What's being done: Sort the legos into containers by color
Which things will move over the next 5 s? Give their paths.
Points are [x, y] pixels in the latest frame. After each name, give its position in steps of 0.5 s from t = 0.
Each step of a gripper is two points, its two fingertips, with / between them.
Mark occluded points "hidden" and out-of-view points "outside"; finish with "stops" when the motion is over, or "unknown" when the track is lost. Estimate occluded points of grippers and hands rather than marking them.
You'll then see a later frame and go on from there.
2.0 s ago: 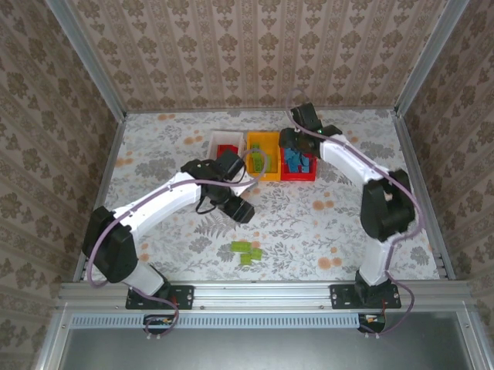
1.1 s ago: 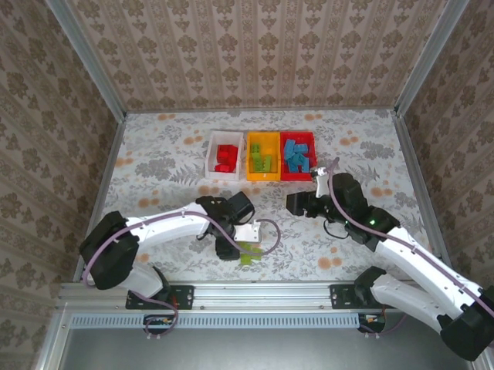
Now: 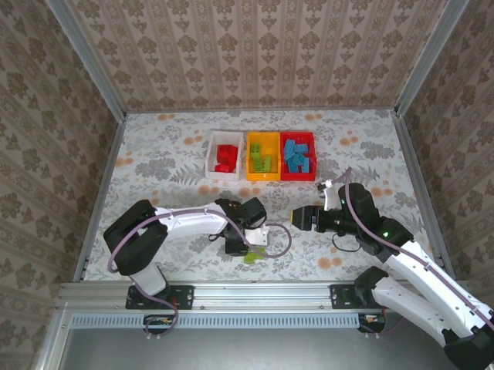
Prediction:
robot's left gripper: [239, 242]/[240, 250] [236, 216]/[239, 223] [249, 153]/[255, 158] [263, 144]/[269, 147] [257, 147]/[269, 151] [244, 135]/[258, 137] [207, 199]/[223, 202] [197, 225]/[212, 227] [196, 229]/[212, 232] [204, 215]/[220, 217] [218, 183]/[235, 185]
robot's right gripper: [290, 215]/[303, 215] [288, 205]/[300, 204] [288, 160]/[303, 164] [290, 152]/[305, 157] [289, 153]/[304, 158] [272, 198]/[287, 191] [262, 259]/[268, 238] [262, 262]/[265, 240] [256, 255]/[258, 245] [258, 201]/[263, 194] [254, 139]/[261, 138]

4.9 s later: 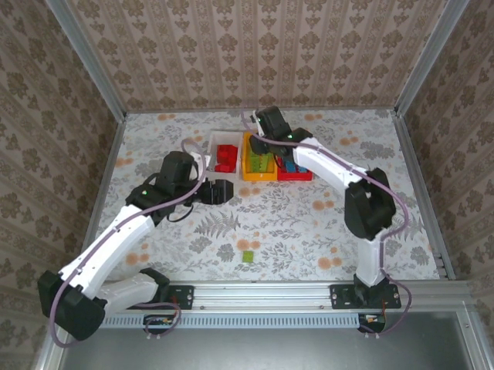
robot's left gripper: [216, 187]/[232, 189] [224, 166]/[242, 170] [224, 166]/[242, 170] [222, 190]/[238, 198] [233, 228]/[247, 240] [240, 256]/[257, 264] [243, 254]/[261, 260] [241, 250]/[261, 257] [244, 254]/[258, 258] [247, 255]/[256, 257] [248, 211]/[256, 212]
robot's right gripper: [255, 143]/[262, 140] [253, 143]/[262, 143] [252, 145]/[266, 144] [244, 139]/[259, 137] [264, 170]/[274, 168] [279, 206]/[291, 199] [284, 212]/[296, 206] [283, 215]/[296, 209] [287, 218]/[300, 212] [288, 218]/[301, 213] [293, 199]/[306, 196]

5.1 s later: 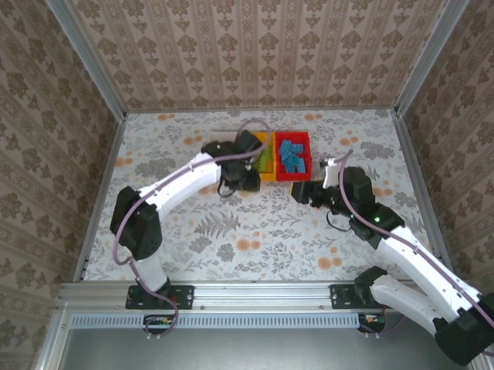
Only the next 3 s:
robot's left gripper: [246, 188]/[254, 189] [255, 150]/[262, 150] [257, 146]/[268, 145] [252, 144]/[263, 142] [204, 163]/[219, 160] [143, 185]/[171, 174] [134, 197]/[162, 193]
robot's right gripper: [292, 185]/[305, 184] [283, 149]/[296, 153] [279, 147]/[292, 152] [279, 149]/[293, 151] [273, 171]/[292, 163] [312, 156]/[343, 159] [340, 178]/[368, 183]

